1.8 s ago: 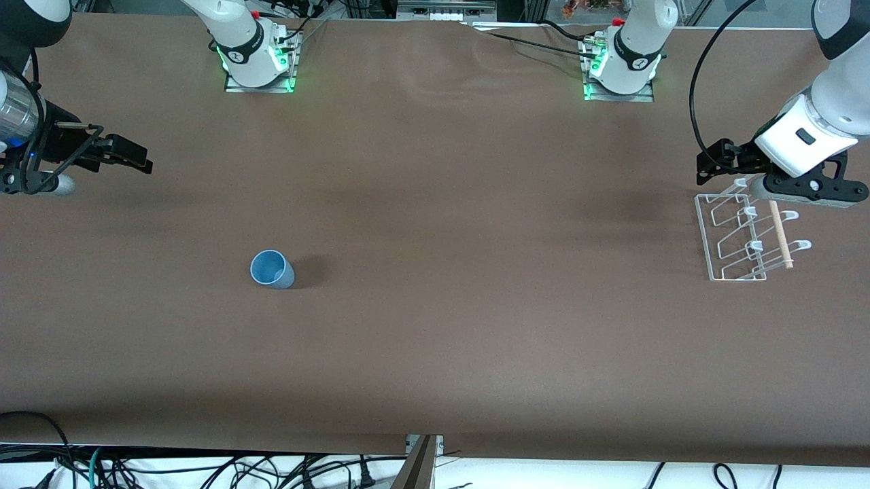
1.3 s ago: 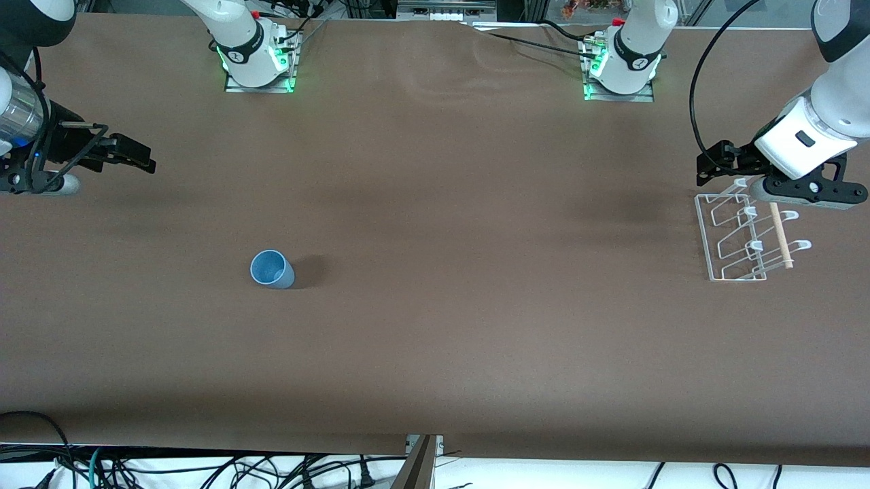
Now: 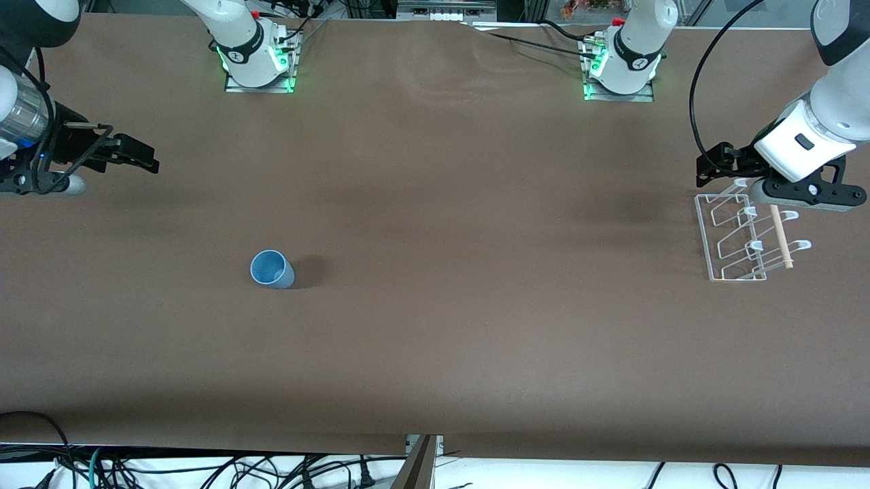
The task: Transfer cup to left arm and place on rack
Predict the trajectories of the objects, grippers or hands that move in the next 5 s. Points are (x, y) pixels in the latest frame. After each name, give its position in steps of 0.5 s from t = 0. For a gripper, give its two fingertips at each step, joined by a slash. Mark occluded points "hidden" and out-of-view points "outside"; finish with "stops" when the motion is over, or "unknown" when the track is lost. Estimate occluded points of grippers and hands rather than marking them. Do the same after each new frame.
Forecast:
blue plastic cup: (272, 269) (272, 269) (272, 269) (272, 268) (272, 268) (279, 264) (295, 258) (384, 241) (456, 201) (510, 189) (526, 191)
robot's left gripper: (699, 182)/(751, 188) (699, 182)/(751, 189) (699, 182)/(751, 189) (699, 182)/(751, 189) (699, 182)/(751, 189) (699, 182)/(751, 189) (699, 182)/(751, 189) (659, 173)/(708, 189) (601, 168)/(637, 202) (559, 179)/(581, 226) (537, 169)/(550, 218)
robot's right gripper: (106, 168)/(155, 169) (158, 211)/(201, 209) (213, 256)/(251, 253) (222, 260)/(259, 256) (235, 262)/(261, 261) (256, 264)/(259, 264) (279, 256)/(282, 257) (365, 236)/(367, 237) (443, 187)/(445, 188) (497, 174)/(498, 176) (513, 177)/(514, 179)

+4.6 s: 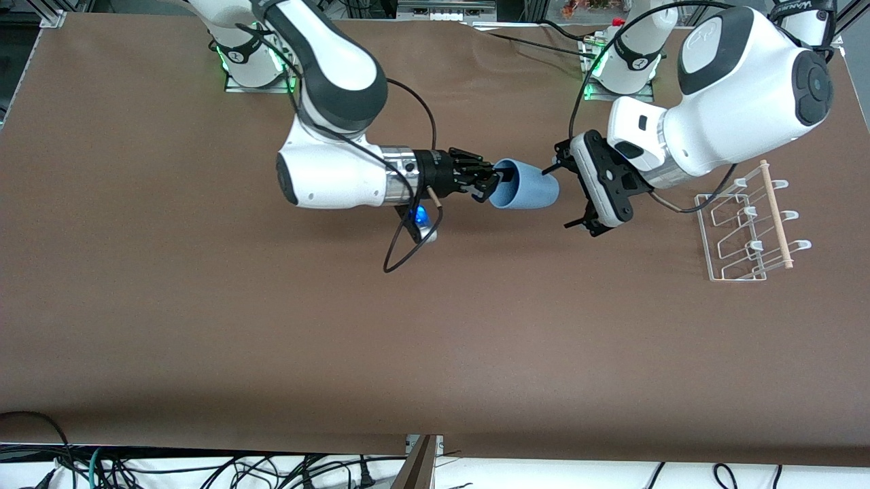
blue plastic cup: (523, 186) (526, 192) (526, 194) (544, 197) (589, 203) (635, 209) (662, 213) hidden (779, 177) (759, 155) (765, 160)
robot's left gripper: (547, 174)/(568, 222) (535, 170)/(547, 218) (532, 181)/(537, 217) (532, 181)/(538, 217) (539, 180)/(544, 217) (618, 197)/(626, 231) (714, 186)/(725, 219) (806, 171)/(820, 205) (783, 158)/(794, 190) (768, 138)/(781, 165) (776, 144)/(791, 168)
robot's right gripper: (510, 172)/(511, 174) (513, 178)/(515, 179) (515, 180)/(517, 181) (510, 179)/(518, 189) (419, 201)/(442, 231) (283, 239)/(303, 270) (206, 239)/(229, 267) (164, 182)/(203, 199) (136, 164)/(182, 176) (94, 163)/(145, 170) (88, 164)/(139, 170)

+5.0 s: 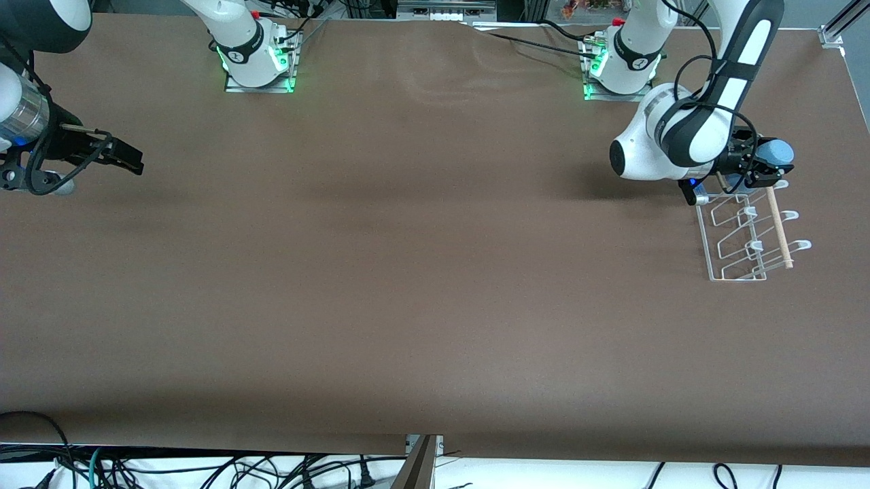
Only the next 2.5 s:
blue plastic cup: (765, 160) (753, 166) (741, 179) (728, 194) stops
robot's left gripper: (776, 144)/(791, 168) (763, 148)/(777, 170) (755, 153)/(770, 176) (757, 152)/(777, 179) (734, 151)/(777, 169) (691, 141)/(740, 157)
robot's right gripper: (88, 164)/(139, 170) (89, 165)/(140, 170) (70, 160)/(124, 164) (72, 161)/(126, 166) stops

